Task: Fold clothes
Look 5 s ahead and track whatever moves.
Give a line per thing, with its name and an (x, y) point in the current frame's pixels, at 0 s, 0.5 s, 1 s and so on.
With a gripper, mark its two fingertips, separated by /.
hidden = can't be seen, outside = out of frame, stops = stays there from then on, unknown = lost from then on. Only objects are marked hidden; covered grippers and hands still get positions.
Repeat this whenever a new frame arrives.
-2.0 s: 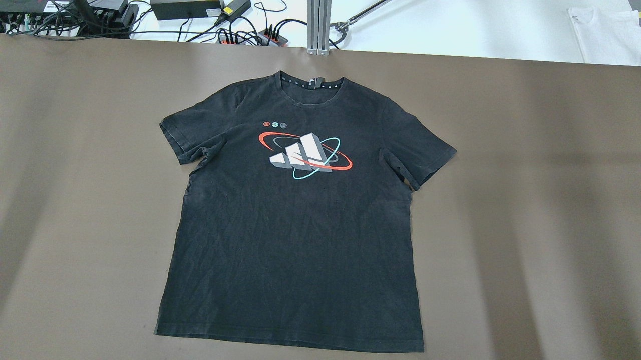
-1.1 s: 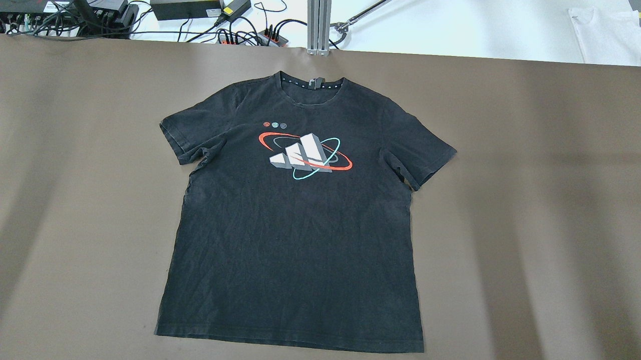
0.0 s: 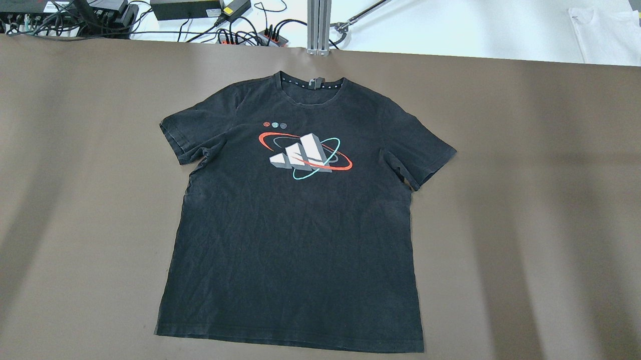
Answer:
robot's left gripper: outside outside outside outside/(24, 68) (48, 71)/(85, 78) (104, 83)/(137, 85) (143, 87)/(175, 85) (153, 87)/(184, 84) (157, 89)/(188, 86) stops
robot's right gripper: outside outside outside (627, 134)/outside (587, 125)/(624, 116) (537, 129)/(571, 122) (478, 130)/(509, 127) (449, 136)/(479, 135) (444, 141)/(474, 140) (438, 148)/(467, 146) (436, 152)/(465, 149)

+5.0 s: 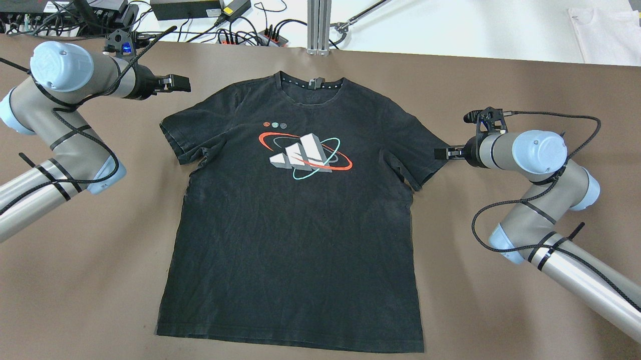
robot's right gripper: (436, 152)/(465, 149) (437, 153)/(465, 151) (438, 154)/(464, 151) (441, 152)/(454, 151) (437, 144)/(438, 144) (413, 116)/(414, 116) (363, 107)/(363, 107) (340, 116)/(340, 116) (341, 120)/(348, 120) (342, 118)/(373, 121) (354, 117)/(386, 120)

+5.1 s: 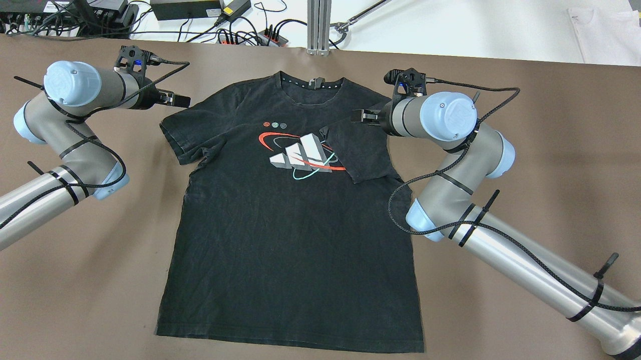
robot's left gripper: (159, 94)/(188, 101) (156, 98)/(185, 106) (146, 111)/(174, 119) (150, 116)/(178, 125) (159, 120)/(180, 126) (178, 119)/(178, 120) (189, 114)/(190, 114) (210, 99)/(211, 99) (248, 98)/(249, 98) (277, 110)/(278, 110) (277, 111)/(278, 111)

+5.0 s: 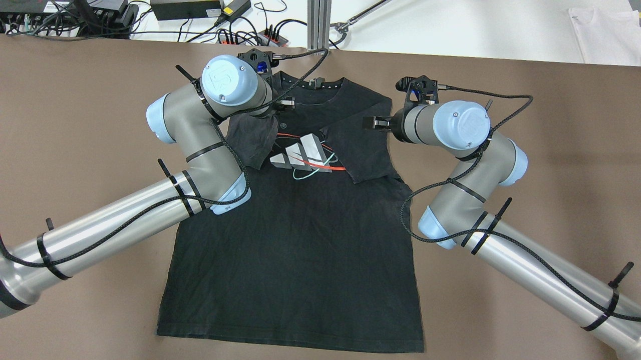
robot's left gripper: (277, 111)/(278, 111) (274, 110)/(279, 109) (252, 103)/(282, 101) (229, 109)/(259, 104) (196, 136)/(225, 126) (177, 174)/(205, 161) (176, 199)/(206, 183) (169, 198)/(200, 181) (180, 211)/(211, 196) stops
robot's right gripper: (367, 123)/(398, 126) (367, 123)/(398, 126) (367, 123)/(398, 126) (365, 124)/(397, 127) (383, 156)/(415, 158) (405, 195)/(437, 201) (407, 229)/(439, 234) (387, 291)/(419, 292) (413, 322)/(443, 323) (400, 346)/(431, 344) (387, 347)/(418, 345)

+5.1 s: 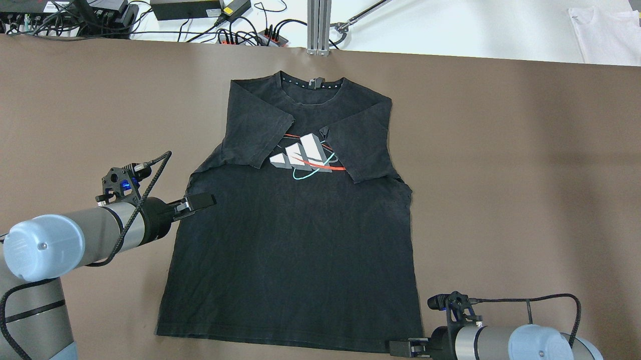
robot's left gripper: (182, 212)/(214, 199) (183, 212)/(215, 199) (184, 212)/(216, 199) (186, 210)/(218, 198) (186, 209)/(219, 197) (180, 218)/(213, 206) (161, 248)/(192, 238) (160, 278)/(191, 271) (159, 293)/(191, 288) (157, 302)/(190, 297) (158, 309)/(190, 306)
robot's right gripper: (387, 346)/(417, 344) (393, 340)/(423, 339) (394, 337)/(423, 336) (398, 336)/(411, 336) (401, 334)/(402, 334) (403, 312)/(404, 312) (402, 308)/(403, 308) (399, 307)/(400, 307) stops

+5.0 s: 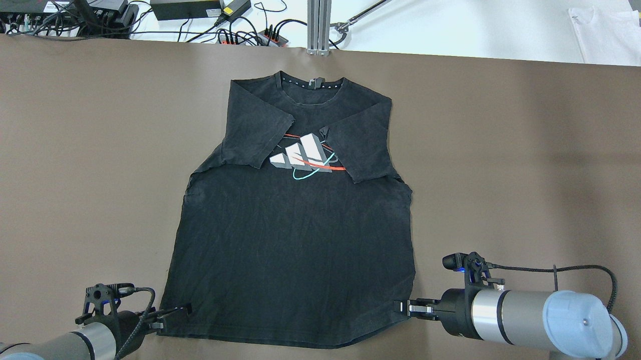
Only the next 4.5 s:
black printed T-shirt: (297, 221) (297, 221) (297, 221) (297, 221) (297, 220) (297, 228) (296, 255) (297, 254) (299, 248) (302, 228)
robot's left gripper: (158, 309)/(191, 306) (156, 313)/(189, 310) (155, 315)/(186, 313) (165, 312)/(170, 311) (170, 312)/(171, 312) (172, 308)/(173, 308) (157, 321)/(158, 320) (155, 317)/(156, 317) (168, 277)/(169, 277) (183, 214)/(184, 214)
robot's right gripper: (395, 306)/(396, 306) (395, 305)/(396, 305) (394, 305)/(394, 305) (393, 305)/(394, 305) (392, 306)/(393, 306) (398, 309)/(399, 309) (412, 338)/(413, 338) (424, 347)/(425, 347) (420, 290)/(421, 290) (405, 247)/(406, 247)

